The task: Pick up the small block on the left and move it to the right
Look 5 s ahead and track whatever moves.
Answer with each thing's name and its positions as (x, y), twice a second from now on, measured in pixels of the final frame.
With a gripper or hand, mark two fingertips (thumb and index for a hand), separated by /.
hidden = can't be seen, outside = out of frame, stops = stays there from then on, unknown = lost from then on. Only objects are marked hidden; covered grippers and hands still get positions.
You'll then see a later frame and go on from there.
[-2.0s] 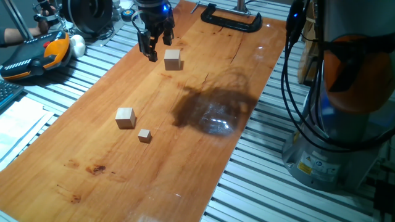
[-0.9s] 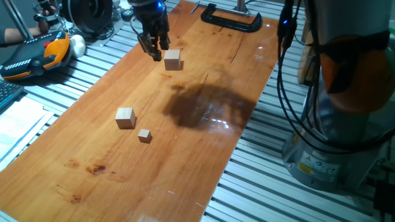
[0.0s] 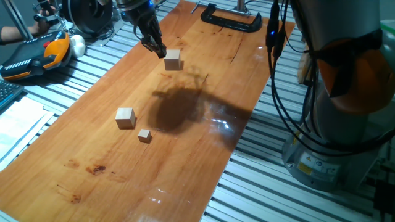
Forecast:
human hand: (44, 13)/(51, 7) (39, 10)/(45, 5) (26, 9)/(31, 3) (22, 7)/(27, 2) (21, 5)/(27, 1) (22, 5)/(27, 1) (26, 7)/(31, 2) (31, 10)/(37, 4) (36, 12)/(43, 6) (38, 13)/(44, 7) (40, 13)/(46, 7)
gripper: (162, 54)/(162, 54) (162, 54)/(162, 54) (162, 54)/(162, 54) (161, 52)/(161, 52) (156, 41)/(157, 34) (153, 42)/(156, 29) (154, 48)/(158, 33) (160, 52)/(162, 38) (165, 56)/(167, 41) (167, 57)/(169, 43) (170, 60)/(172, 46)

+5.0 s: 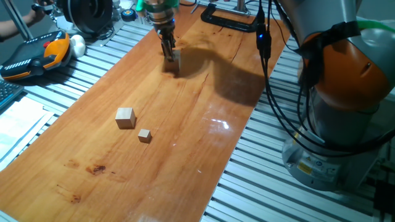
large wooden cube: (172, 60) (172, 61) (167, 62) (167, 59) (164, 62) (157, 71) (150, 80) (149, 80) (145, 83) (137, 92) (129, 111)
human hand: (40, 13)/(46, 7) (40, 13)/(46, 7) (35, 11)/(41, 5) (27, 8)/(33, 2) (20, 12)/(27, 5) (20, 12)/(27, 5) (23, 10)/(29, 4) (26, 9)/(33, 4) (25, 8)/(31, 3) (20, 10)/(26, 4) (21, 13)/(27, 6)
gripper: (170, 60)/(172, 46) (171, 61)/(172, 50) (164, 59)/(167, 49) (165, 59)/(170, 48) (159, 62)/(167, 49) (150, 71)/(162, 60) (142, 81)/(155, 69) (143, 82)/(154, 68) (138, 85)/(149, 71) (128, 94)/(142, 81) (119, 114)/(135, 101)

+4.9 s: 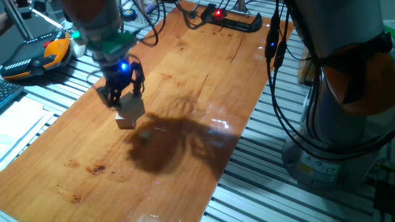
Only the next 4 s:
large wooden cube: (130, 107) (122, 126) (123, 132) stops
human hand: (20, 12)/(27, 6) (23, 14)/(30, 7) (27, 15)/(33, 8) (28, 17)/(34, 10) (28, 18)/(35, 11) (26, 16)/(32, 10) (23, 12)/(30, 6) (25, 8)/(31, 3) (24, 8)/(30, 2)
gripper: (121, 109)/(137, 97) (113, 127)/(130, 114) (113, 133)/(130, 121) (114, 136)/(130, 123) (114, 135)/(129, 120) (112, 132)/(128, 115) (123, 109)/(132, 99) (133, 84)/(133, 83) (143, 72)/(143, 72)

